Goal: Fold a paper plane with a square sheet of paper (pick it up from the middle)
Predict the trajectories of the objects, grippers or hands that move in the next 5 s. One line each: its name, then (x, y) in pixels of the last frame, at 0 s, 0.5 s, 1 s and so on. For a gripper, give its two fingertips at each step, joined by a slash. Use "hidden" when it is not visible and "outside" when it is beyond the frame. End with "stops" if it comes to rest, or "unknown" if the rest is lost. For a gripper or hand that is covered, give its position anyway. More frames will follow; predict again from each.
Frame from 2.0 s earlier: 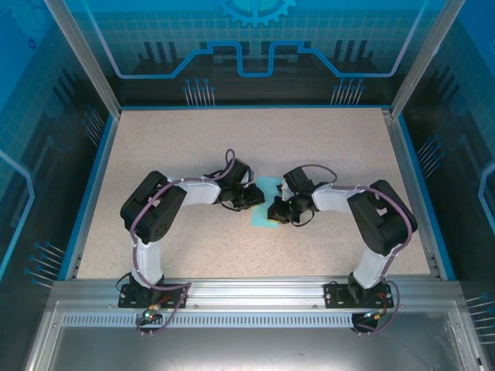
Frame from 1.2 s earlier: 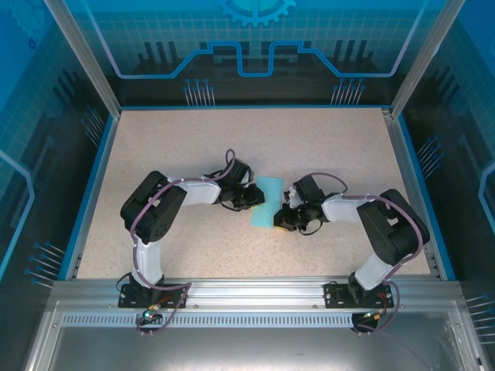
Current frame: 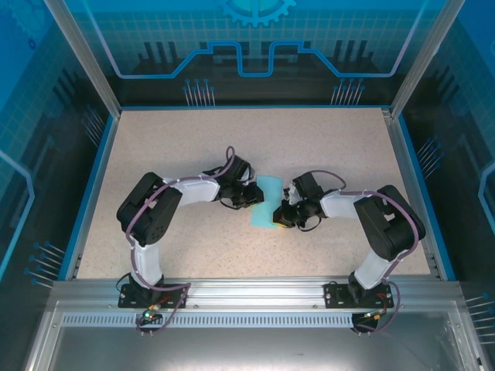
robot's left gripper: (259, 202)/(262, 201) (266, 209)/(266, 209) (268, 215)/(268, 215) (268, 217)/(268, 216) (266, 214)/(266, 214) (257, 205)/(257, 205) (249, 198)/(250, 197) (261, 198)/(262, 197) (255, 198)/(256, 197) (252, 190)/(254, 189) (268, 201)/(269, 200)

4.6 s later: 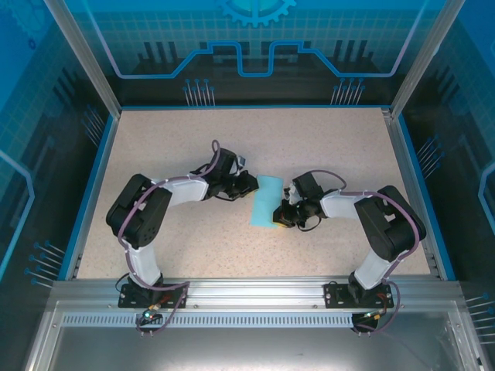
light blue folded paper: (267, 202) (267, 201) (267, 202) (268, 203) (268, 203) (268, 203) (268, 203) (268, 203) (269, 201) (276, 195) (290, 186)
robot's left gripper: (257, 189)/(258, 188) (268, 202)/(269, 201) (265, 205)/(267, 204) (265, 205)/(266, 204) (265, 205)/(267, 204) (265, 205)/(267, 204) (264, 205)/(266, 204) (264, 205)/(266, 204) (260, 195)/(264, 193) (242, 186)/(247, 184) (219, 186)/(225, 183)
robot's right gripper: (273, 222)/(274, 222) (269, 216)/(270, 217) (272, 223)/(273, 223) (278, 226)/(281, 227) (280, 212)/(286, 216) (278, 212)/(283, 215) (277, 211)/(281, 213) (275, 208)/(278, 210) (276, 210)/(277, 211) (282, 200)/(283, 200) (294, 189)/(295, 189)

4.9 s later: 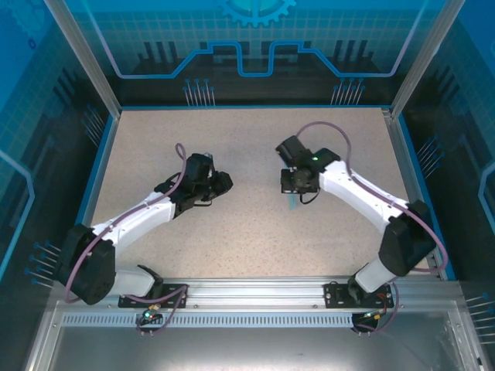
light blue folded paper: (292, 184) (284, 196) (266, 201) (263, 202) stops
robot's left gripper: (223, 185)/(229, 182) (194, 193)/(203, 188) (186, 195)/(197, 189) (207, 199)/(217, 194) (227, 198)/(235, 194) (244, 195)/(250, 192) (252, 197)/(257, 195) (251, 200)/(255, 199) (251, 201)/(255, 199) (251, 201)/(255, 199) (247, 198)/(255, 196)
robot's right gripper: (293, 187)/(293, 187) (282, 201)/(283, 201) (249, 208)/(257, 208) (260, 203)/(264, 204) (258, 209)/(261, 211) (265, 202)/(269, 204) (273, 209)/(278, 212) (272, 210)/(277, 212) (271, 209)/(276, 212) (270, 207)/(273, 210) (272, 208)/(273, 209)

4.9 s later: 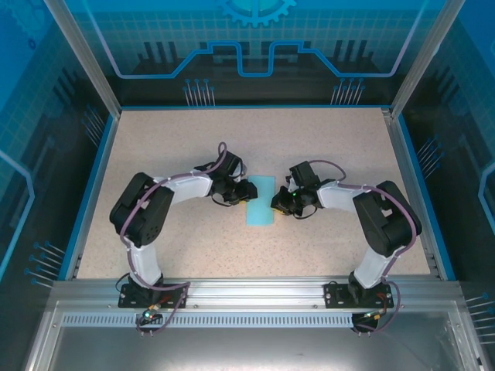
robot's left gripper: (248, 200)/(255, 198) (254, 212)/(264, 215) (262, 223)/(273, 232) (259, 215)/(270, 223) (261, 214)/(267, 219) (263, 214)/(263, 214) (261, 211)/(262, 211) (259, 209)/(260, 210) (254, 204)/(256, 204) stops
robot's right gripper: (272, 207)/(273, 208) (271, 208)/(272, 209) (270, 207)/(272, 208) (269, 205)/(271, 206) (270, 204)/(272, 206) (275, 201)/(278, 204) (268, 184)/(270, 186) (264, 187)/(266, 188) stops

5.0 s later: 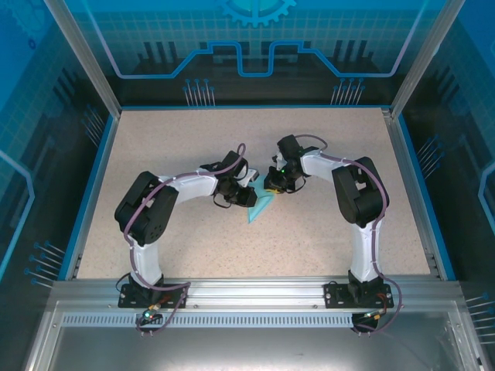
robot's right gripper: (266, 190)/(268, 191) (265, 190)/(268, 191) (265, 190)/(268, 191) (266, 190)/(269, 191) (270, 195)/(271, 196) (255, 213)/(256, 213) (252, 214)/(253, 215) stops

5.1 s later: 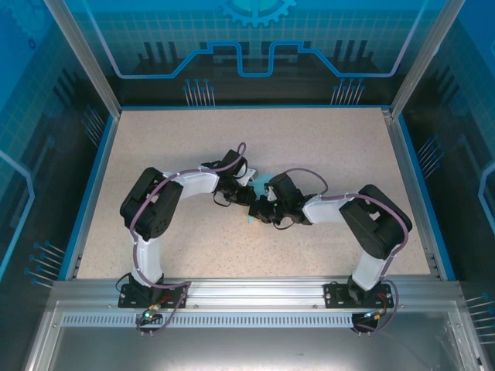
robot's right gripper: (249, 214)/(250, 215) (246, 220)/(248, 221) (253, 208)/(255, 209) (251, 216)/(253, 217) (258, 200)/(259, 201) (260, 205)/(261, 206) (259, 204)/(260, 205) (256, 208)/(257, 209) (264, 198)/(265, 199) (265, 200)/(266, 201) (270, 198)/(271, 199)

